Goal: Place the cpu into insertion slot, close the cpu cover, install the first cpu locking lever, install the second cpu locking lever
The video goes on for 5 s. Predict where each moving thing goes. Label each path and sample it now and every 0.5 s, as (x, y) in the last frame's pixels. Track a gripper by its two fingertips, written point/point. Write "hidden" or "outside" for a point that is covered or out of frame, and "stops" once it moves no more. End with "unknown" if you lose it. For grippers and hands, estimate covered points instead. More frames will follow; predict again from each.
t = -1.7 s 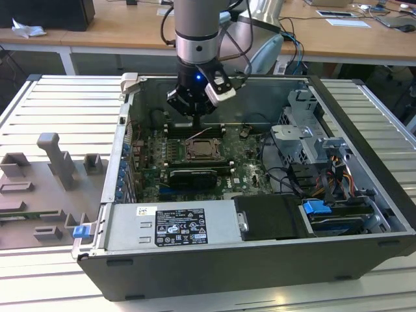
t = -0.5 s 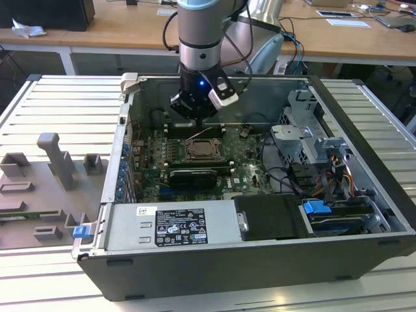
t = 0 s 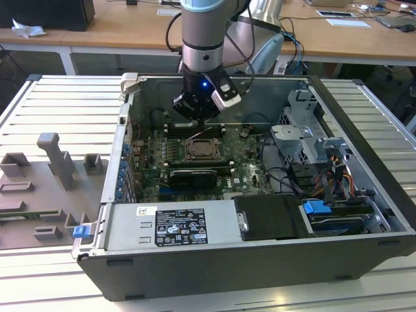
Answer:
gripper: (201, 130)/(201, 130) (204, 131)/(203, 131) (205, 132)/(205, 132) (206, 133)/(206, 133) (208, 135)/(207, 135) (208, 137)/(207, 137) (208, 138)/(207, 138) (208, 138)/(207, 138) (208, 136)/(208, 136) stops

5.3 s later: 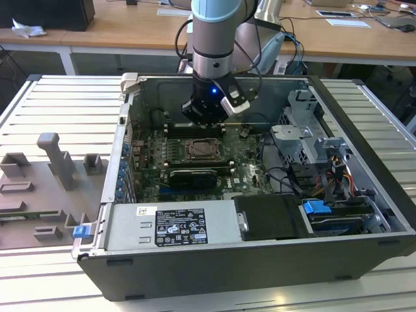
gripper: (208, 135)/(208, 135) (208, 135)/(208, 135) (208, 136)/(208, 136) (208, 136)/(208, 136) (209, 136)/(208, 136) (209, 132)/(209, 132) (210, 126)/(209, 126) (210, 130)/(210, 130) (211, 134)/(211, 134) (211, 138)/(211, 138) (210, 140)/(210, 140)

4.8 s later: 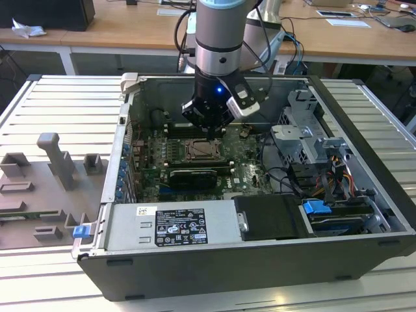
gripper: (210, 139)/(210, 139) (210, 140)/(210, 140) (210, 142)/(210, 142) (210, 147)/(209, 147) (209, 151)/(209, 151) (201, 153)/(201, 153) (197, 157)/(197, 157) (194, 158)/(193, 158) (191, 158)/(190, 158) stops

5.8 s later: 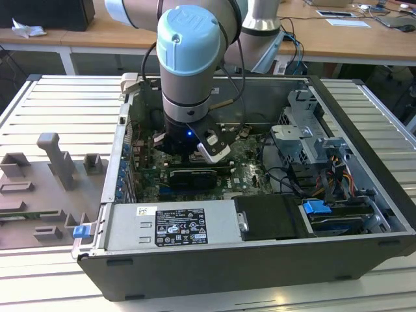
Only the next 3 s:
gripper: (186, 160)/(186, 161) (186, 160)/(185, 160) (186, 160)/(185, 161) (186, 161)/(185, 161) (185, 159)/(185, 159) (185, 155)/(185, 155) (185, 152)/(185, 152)

